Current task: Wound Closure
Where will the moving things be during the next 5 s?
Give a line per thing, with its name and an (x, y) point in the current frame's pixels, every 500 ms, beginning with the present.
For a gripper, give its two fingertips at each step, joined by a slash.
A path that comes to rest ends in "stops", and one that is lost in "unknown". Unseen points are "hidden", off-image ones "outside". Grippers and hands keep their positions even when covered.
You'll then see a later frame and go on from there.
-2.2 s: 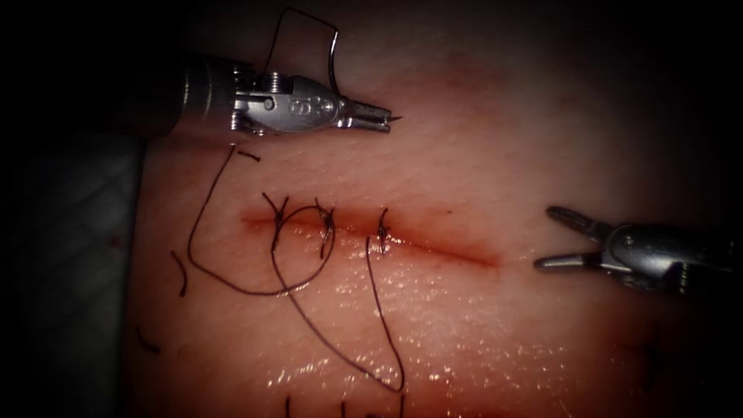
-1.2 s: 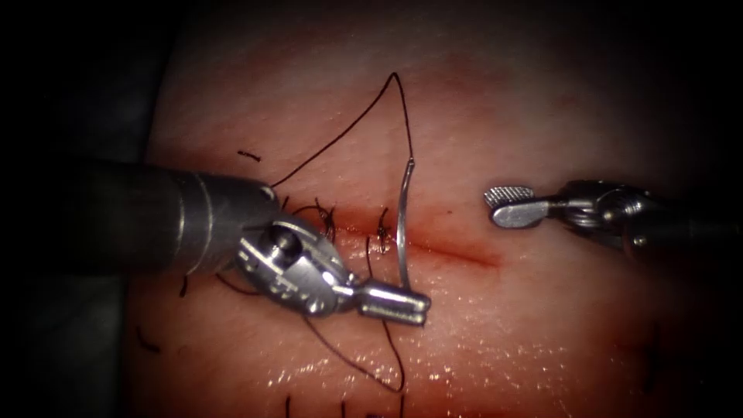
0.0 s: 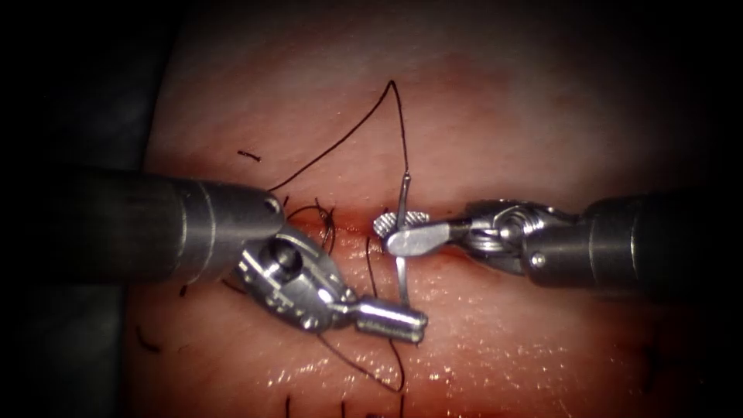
curved suture needle: (403, 252) (399, 255) (421, 261) (449, 237) (459, 204) (443, 195) (428, 187) (423, 189) (415, 201) (406, 226) (401, 248)
black suture thread: (323, 250) (322, 251) (325, 252) (338, 243) (341, 243) (335, 246) (331, 249) (329, 254) (329, 260) (330, 268) (335, 273)
left gripper: (426, 319)/(421, 337) (424, 320)/(420, 338) (419, 272)/(396, 384) (421, 262)/(412, 338) (413, 260)/(415, 274) (420, 265)/(421, 274) (412, 274)/(414, 282) (408, 277)/(409, 285) (400, 283)/(401, 291) (389, 291)/(390, 301) (391, 290)/(392, 300)
right gripper: (374, 224)/(388, 244) (371, 235)/(375, 242) (391, 235)/(395, 242) (430, 189)/(427, 202) (448, 155)/(442, 170) (430, 146)/(423, 164) (417, 144)/(410, 161) (412, 148)/(405, 166) (406, 165)/(399, 182) (401, 198)/(393, 213) (401, 221)/(393, 235)

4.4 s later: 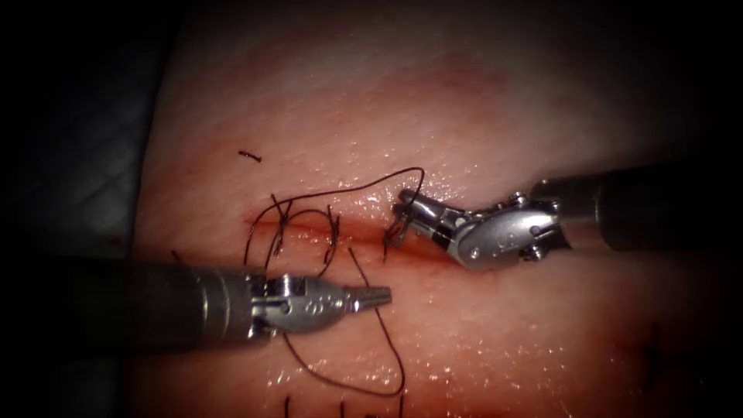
curved suture needle: (406, 222) (402, 243) (412, 244) (421, 233) (419, 221) (415, 213) (412, 218) (409, 225) (407, 228) (410, 221) (404, 228)
black suture thread: (329, 267) (334, 272) (336, 270) (338, 264) (340, 251) (339, 241) (335, 239) (332, 240) stops
left gripper: (389, 291)/(390, 301) (391, 291)/(392, 300) (400, 278)/(401, 288) (415, 278)/(417, 287) (420, 282)/(422, 290) (417, 280)/(418, 289) (413, 281)/(414, 290) (405, 280)/(405, 290) (398, 279)/(398, 288) (394, 279)/(394, 287) (391, 280)/(391, 289)
right gripper: (401, 194)/(394, 209) (401, 216)/(393, 231) (408, 212)/(401, 227) (413, 198)/(407, 215) (410, 182)/(405, 198) (404, 172)/(399, 186) (396, 181)/(393, 192) (389, 195)/(386, 205) (394, 181)/(382, 206) (394, 170)/(384, 190) (383, 193)/(378, 202)

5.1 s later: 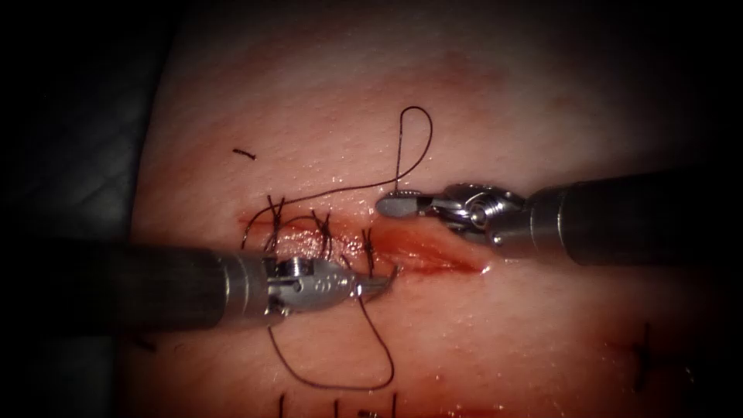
curved suture needle: (403, 230) (403, 267) (411, 258) (417, 253) (420, 254) (418, 250) (414, 271) (414, 297) (416, 265) (421, 174) (426, 164)
black suture thread: (333, 247) (329, 257) (336, 252) (342, 248) (346, 248) (344, 248) (338, 261) (337, 273) (339, 278) (344, 271) (348, 266)
left gripper: (390, 280)/(390, 289) (370, 271)/(370, 280) (393, 263)/(386, 303) (415, 260)/(404, 315) (436, 266)/(424, 311) (437, 279)/(433, 297) (423, 285)/(422, 301) (420, 315)/(417, 332) (422, 297)/(418, 317) (433, 221)/(430, 245) (442, 215)/(440, 236)
right gripper: (381, 199)/(376, 207) (363, 212)/(359, 233) (411, 189)/(413, 209) (443, 179)/(449, 198) (451, 188)/(456, 207) (454, 190)/(459, 209) (458, 195)/(461, 214) (458, 200)/(462, 217) (460, 209)/(463, 221) (466, 216)/(468, 231) (464, 215)/(466, 239)

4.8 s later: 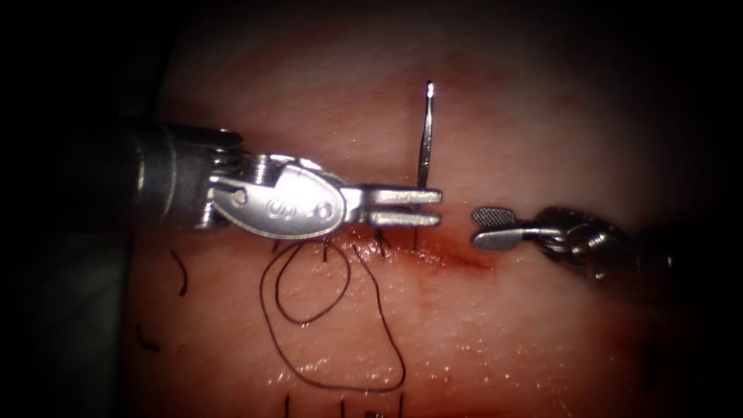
curved suture needle: (425, 146) (427, 190) (428, 233) (432, 247) (434, 251) (442, 252) (452, 253) (461, 253) (456, 273) (442, 230) (428, 217)
left gripper: (442, 197)/(440, 219) (441, 241)/(439, 260) (440, 284)/(439, 301) (444, 298)/(443, 314) (447, 302)/(447, 319) (439, 290)/(437, 304) (428, 274)/(425, 285) (417, 259)/(413, 266) (411, 246)/(407, 253) (405, 253)/(402, 260) (401, 258)/(397, 265)
right gripper: (471, 215)/(474, 242) (453, 214)/(454, 236) (435, 214)/(434, 230) (414, 224)/(415, 236) (408, 236)/(410, 242) (416, 232)/(417, 238) (428, 224)/(427, 232) (439, 216)/(438, 226) (433, 230)/(433, 243) (424, 183)/(421, 197) (421, 166)/(416, 178)

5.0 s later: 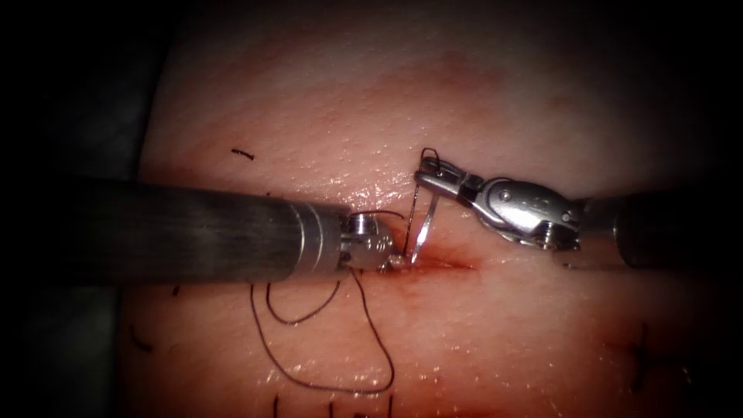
curved suture needle: (428, 217) (424, 225) (419, 233) (416, 239) (415, 238) (415, 236) (411, 241) (405, 249) (404, 259) (401, 272) (405, 267)
black suture thread: (340, 273) (341, 274) (342, 275) (343, 275) (344, 276) (344, 277) (344, 281) (342, 286) (341, 290) (339, 294) (341, 288)
left gripper: (401, 258)/(397, 265) (395, 269)/(394, 283) (390, 281)/(391, 302) (387, 293)/(390, 319) (395, 306)/(397, 329) (403, 319)/(405, 339) (407, 328)/(407, 346) (407, 334)/(407, 351) (408, 339)/(408, 356) (405, 337)/(405, 355) (394, 320)/(393, 346)
right gripper: (421, 166)/(416, 178) (416, 181)/(409, 195) (410, 197)/(403, 212) (405, 208)/(398, 224) (402, 204)/(397, 218) (400, 200)/(396, 212) (392, 206)/(390, 215) (381, 217)/(379, 224) (378, 229)/(376, 235) (373, 249)/(372, 255) (391, 244)/(393, 256)

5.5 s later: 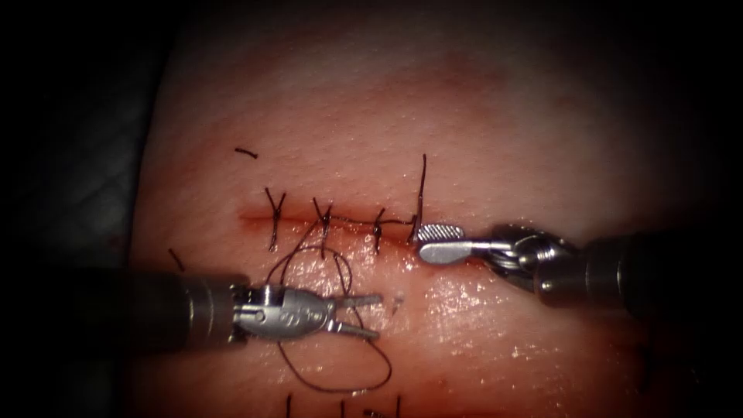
curved suture needle: (410, 258) (411, 253) (413, 248) (414, 252) (416, 259) (416, 259) (426, 284) (412, 318) (382, 322) (361, 333) (358, 347)
black suture thread: (345, 279) (345, 279) (345, 279) (346, 280) (348, 281) (347, 278) (344, 294) (341, 295) (338, 291) stops
left gripper: (382, 298)/(378, 336) (381, 296)/(377, 340) (381, 293)/(375, 344) (391, 297)/(384, 344) (403, 302)/(396, 344) (419, 290)/(417, 305) (437, 294)/(432, 309) (424, 332)/(419, 347) (391, 361)/(386, 381) (365, 390)/(360, 408) (355, 408)/(351, 416)
right gripper: (416, 233)/(419, 253) (413, 215)/(410, 232) (410, 197)/(400, 211) (408, 206)/(399, 219) (406, 222)/(399, 233) (438, 229)/(433, 240) (445, 247)/(445, 253) (445, 248)/(445, 253) (450, 255)/(445, 286) (432, 261)/(421, 304) (398, 265)/(383, 303)

